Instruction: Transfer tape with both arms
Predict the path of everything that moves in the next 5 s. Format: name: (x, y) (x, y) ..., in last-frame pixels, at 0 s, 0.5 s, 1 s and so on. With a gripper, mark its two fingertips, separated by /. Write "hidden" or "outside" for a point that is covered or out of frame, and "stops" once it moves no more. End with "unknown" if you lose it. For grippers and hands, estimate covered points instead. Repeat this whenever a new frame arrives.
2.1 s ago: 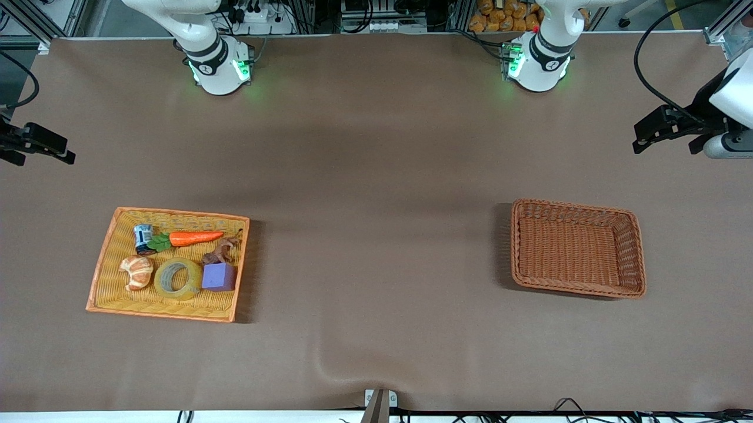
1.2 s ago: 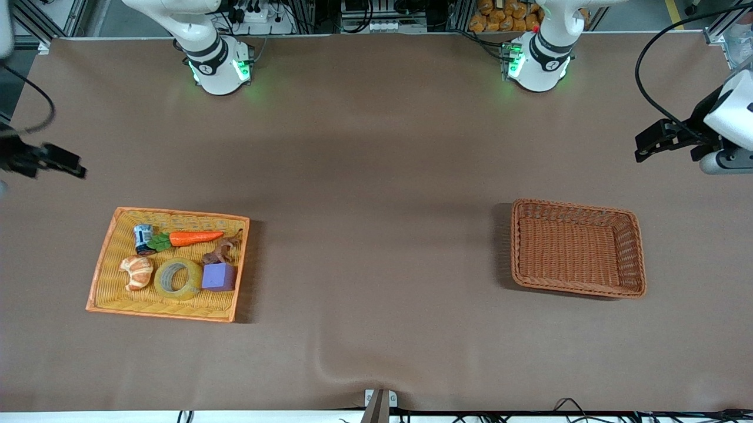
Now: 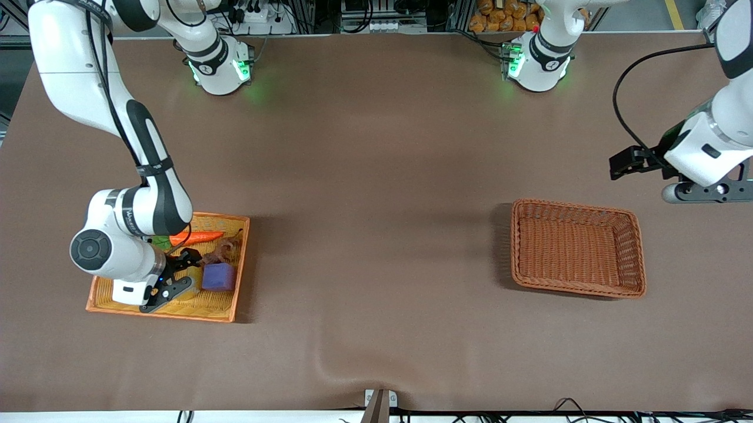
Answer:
yellow tape roll: (179, 278) (179, 278) (186, 271) (196, 261) (280, 238) (379, 212) (405, 209) stops
robot's left gripper: (615, 176)/(663, 175) (584, 185)/(629, 183) (581, 190)/(625, 187) (575, 195)/(618, 192) (560, 212)/(600, 209) (548, 213)/(587, 209) (537, 214)/(577, 208) (524, 212)/(564, 209) (457, 210)/(493, 207) (408, 212)/(439, 206) (411, 215)/(440, 208)
robot's right gripper: (165, 284)/(194, 265) (173, 280)/(195, 265) (178, 272)/(185, 267) (185, 254)/(193, 249) (299, 213)/(307, 211) (398, 203)/(405, 203) (412, 208)/(425, 209) (343, 214)/(379, 217) (202, 205)/(238, 207) (48, 174)/(92, 176) (31, 158)/(78, 159)

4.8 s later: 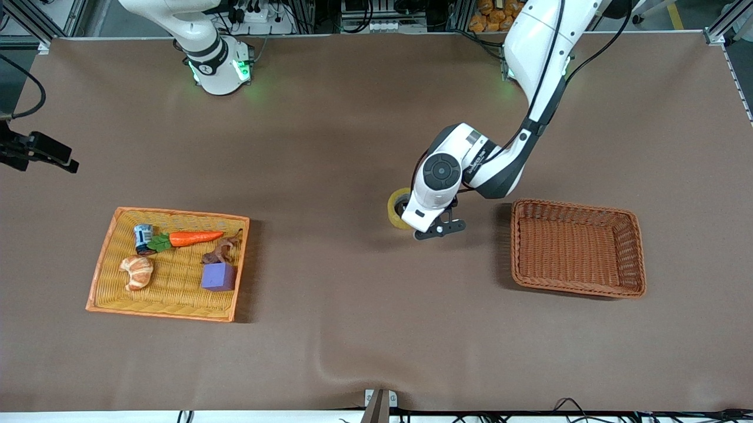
yellow tape roll: (407, 208) (407, 208) (407, 208) (407, 214) (436, 226) (515, 235) (571, 240) (582, 242) (576, 244) stops
robot's left gripper: (411, 215)/(441, 208) (409, 214)/(437, 206) (409, 211)/(432, 204) (416, 211)/(423, 209) (431, 222)/(439, 219) (513, 231)/(522, 230) (605, 235)/(613, 233) (593, 241)/(600, 239) (597, 255)/(623, 250) (653, 224)/(700, 219) (665, 169)/(719, 165)

